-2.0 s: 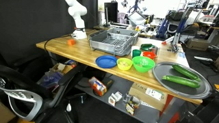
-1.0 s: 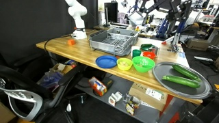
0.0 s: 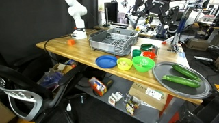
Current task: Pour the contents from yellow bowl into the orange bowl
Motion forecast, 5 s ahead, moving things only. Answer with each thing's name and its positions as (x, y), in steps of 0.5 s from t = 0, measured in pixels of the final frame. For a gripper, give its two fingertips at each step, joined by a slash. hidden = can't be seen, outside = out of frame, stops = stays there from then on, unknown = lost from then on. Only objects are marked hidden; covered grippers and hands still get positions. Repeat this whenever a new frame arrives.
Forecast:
yellow bowl: (125, 64) (125, 64) (125, 64) (125, 64) (125, 64) (125, 64) (125, 64) (124, 64) (124, 64) (122, 64) (118, 60)
gripper: (158, 35)/(136, 28) (142, 52)/(128, 46) (136, 57)/(124, 51) (134, 56)/(123, 49) (127, 66)/(120, 59) (128, 70)/(123, 63) (126, 71)/(124, 64) (125, 72)/(124, 67) (124, 71)/(123, 69) (123, 68)/(123, 67) (118, 63)/(118, 63)

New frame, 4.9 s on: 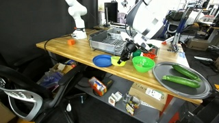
yellow bowl: (118, 61) (118, 58) (120, 52) (126, 48) (139, 45) (148, 44) (150, 44) (149, 44) (148, 42) (146, 41) (146, 42)
gripper: (119, 63)/(119, 63) (118, 61)/(118, 61) (120, 55)/(120, 55) (127, 50)/(127, 50) (142, 48)/(141, 48) (155, 46)/(154, 46) (155, 47)/(154, 46) (155, 47)/(154, 46) (154, 41)/(154, 41) (150, 41)/(150, 40) (148, 44)/(148, 44)

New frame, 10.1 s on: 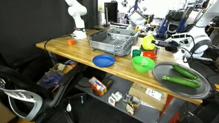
gripper: (152, 42)/(151, 42) (151, 42)/(151, 42) (151, 42)/(151, 42) (151, 42)/(150, 42) (152, 41)/(151, 41) (153, 40)/(152, 40) (154, 40)/(153, 40) (155, 39)/(155, 39) (156, 38)/(156, 38) (157, 37)/(156, 37) (155, 40)/(155, 40)

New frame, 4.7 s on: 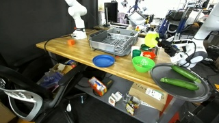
yellow bowl: (152, 40) (149, 43) (145, 44) (142, 45) (139, 48) (138, 48) (134, 50) (130, 52) (126, 53) (117, 57) (119, 56)
gripper: (156, 38)/(156, 38) (153, 42)/(153, 42) (146, 43)/(146, 43) (144, 46)/(144, 46) (142, 50)/(142, 49) (142, 51)/(141, 51) (137, 57)/(137, 56) (135, 55)/(134, 55) (133, 57)/(133, 57) (124, 61)/(124, 61) (126, 60)/(125, 59)

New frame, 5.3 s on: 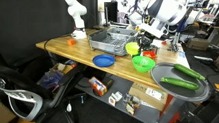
yellow bowl: (132, 48) (134, 48) (135, 51) (135, 50) (135, 51) (137, 52) (138, 51) (139, 50) (139, 50) (137, 50) (136, 52)
gripper: (139, 52)/(138, 52) (140, 52)/(139, 52) (142, 54)/(141, 54) (142, 54)/(141, 54) (142, 54)/(141, 54) (145, 55)/(144, 55) (147, 52)/(146, 52) (147, 52)/(146, 52) (147, 52)/(146, 52) (145, 53)/(145, 53) (145, 54)/(144, 54)

